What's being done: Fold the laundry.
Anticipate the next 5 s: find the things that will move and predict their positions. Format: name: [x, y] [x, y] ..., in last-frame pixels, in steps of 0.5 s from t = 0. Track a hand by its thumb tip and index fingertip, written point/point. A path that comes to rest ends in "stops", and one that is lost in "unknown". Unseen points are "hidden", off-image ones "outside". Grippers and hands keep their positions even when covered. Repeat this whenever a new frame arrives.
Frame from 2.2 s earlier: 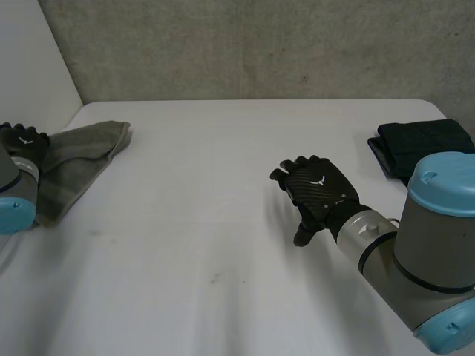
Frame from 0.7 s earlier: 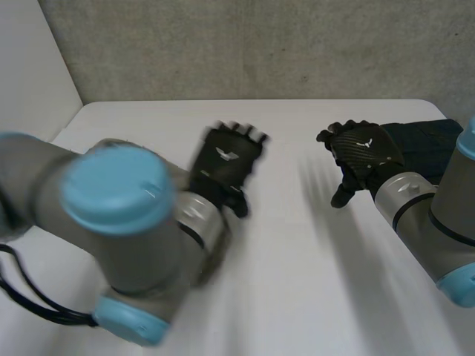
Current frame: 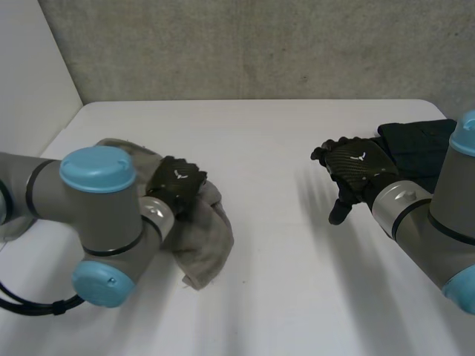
grey towel: [141, 208] [200, 211] [209, 215] [219, 208] [238, 206] [259, 212] [261, 216] [261, 214] [262, 211] [263, 204] [260, 176]
left robot hand: [194, 206]/[205, 178] [301, 237]/[330, 168] [144, 236]/[162, 172] [132, 227]/[143, 180] [131, 212]/[138, 175] [147, 209]/[157, 158] [156, 222]/[171, 161] [149, 218]/[166, 174] [145, 214]/[163, 181] [142, 208]/[160, 175] [103, 146]/[115, 113]
right robot hand: [334, 221]/[312, 156] [376, 179]/[363, 113] [328, 266]/[289, 199] [323, 240]/[293, 188] [330, 207]/[304, 171] [348, 191]/[321, 150] [354, 220]/[323, 160] [350, 256]/[319, 197] [346, 264]/[317, 213] [348, 228]/[323, 193] [412, 154]/[391, 124]

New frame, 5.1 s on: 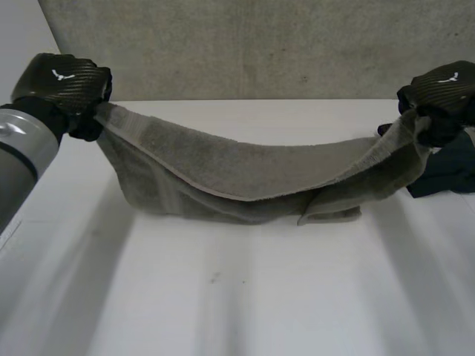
grey towel: [260, 171] [252, 122] [237, 76] [239, 200] [243, 218] [236, 187] [233, 177] [245, 226] [245, 226] [246, 226] [249, 226]
left robot hand: [95, 133]/[106, 100] [99, 43]/[101, 22] [83, 82]/[87, 61] [97, 228]/[108, 200] [108, 230]/[122, 200] [111, 210]/[121, 182] [109, 211]/[117, 182] [96, 265]/[117, 221] [112, 260]/[132, 206] [113, 257]/[133, 208] [109, 243]/[126, 199]
right robot hand: [425, 139]/[405, 110] [409, 33]/[400, 9] [397, 72]/[386, 48] [389, 210]/[369, 184] [397, 224]/[371, 195] [378, 195]/[358, 167] [373, 189]/[356, 162] [404, 250]/[379, 217] [394, 266]/[364, 218] [398, 287]/[362, 231] [394, 297]/[360, 244]

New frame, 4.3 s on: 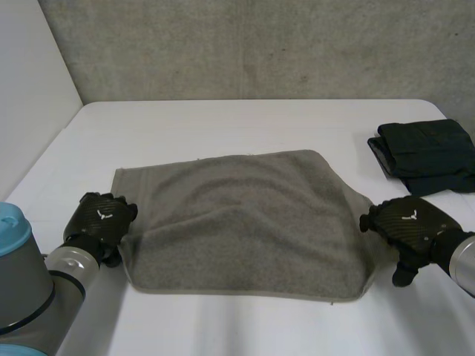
grey towel: [245, 226] [248, 226] [250, 226] [247, 220] [249, 207] [252, 190] [246, 115] [233, 82] [234, 193] [245, 226] [245, 211]
left robot hand: [114, 263]/[135, 211] [110, 249]/[129, 202] [106, 234]/[122, 193] [101, 220]/[114, 187] [85, 212]/[96, 185] [57, 190]/[70, 161] [76, 53]/[83, 33] [96, 89]/[99, 63] [95, 230]/[105, 202] [80, 231]/[100, 199] [115, 185]/[122, 156]
right robot hand: [399, 283]/[363, 226] [395, 293]/[361, 239] [391, 303]/[359, 252] [392, 291]/[364, 249] [416, 246]/[392, 213] [455, 166]/[434, 139] [421, 53]/[408, 28] [379, 86]/[362, 57] [375, 231]/[351, 204] [393, 235]/[368, 209] [361, 190]/[336, 156]

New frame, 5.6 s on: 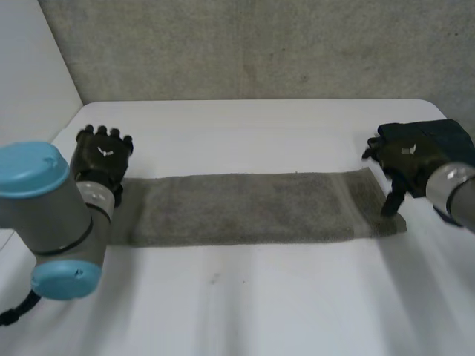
grey towel: [245, 209] [266, 215] [287, 221] [296, 227] [263, 228] [263, 228] [263, 228] [272, 229] [280, 233] [267, 237] [258, 239]
left robot hand: [117, 203]/[130, 140] [119, 211]/[132, 146] [120, 218]/[134, 152] [122, 223]/[135, 156] [144, 222]/[160, 153] [224, 228]/[249, 161] [197, 213]/[208, 153] [180, 219]/[191, 155] [181, 225]/[192, 152] [214, 225]/[224, 150] [232, 261]/[243, 191]
right robot hand: [387, 213]/[364, 156] [382, 195]/[358, 145] [377, 177]/[352, 133] [342, 182]/[315, 144] [237, 263]/[204, 219] [326, 276]/[292, 214] [337, 274]/[308, 222] [355, 259]/[328, 218] [360, 246]/[333, 205] [317, 244]/[291, 190] [288, 253]/[262, 195]

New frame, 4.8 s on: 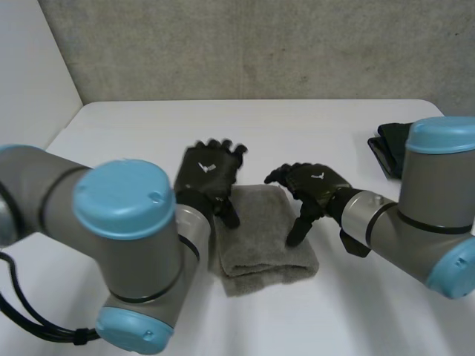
grey towel: [258, 239] [258, 239] [258, 239] [258, 239] [255, 236] [256, 217] [288, 192] [301, 190] stops
left robot hand: [234, 225]/[243, 148] [220, 253]/[231, 179] [200, 239]/[210, 159] [193, 241]/[202, 161] [191, 244]/[200, 164] [188, 242]/[196, 164] [183, 241]/[191, 164] stops
right robot hand: [292, 243]/[266, 181] [302, 260]/[279, 201] [325, 271]/[307, 210] [309, 275]/[295, 218] [296, 263]/[287, 223] [303, 217]/[289, 187] [333, 198]/[320, 171] [359, 209]/[340, 161] [349, 225]/[320, 174] [337, 227]/[309, 179] [333, 224]/[306, 181]

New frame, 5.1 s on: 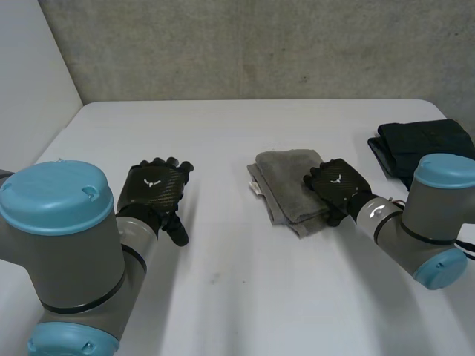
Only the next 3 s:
grey towel: [302, 191] [299, 188] [341, 167] [383, 146] [425, 125] [429, 135] [432, 141]
right robot hand: [332, 224]/[306, 181] [330, 214]/[305, 180] [373, 187]/[351, 154] [417, 160]/[397, 128] [460, 133]/[443, 102] outside outside

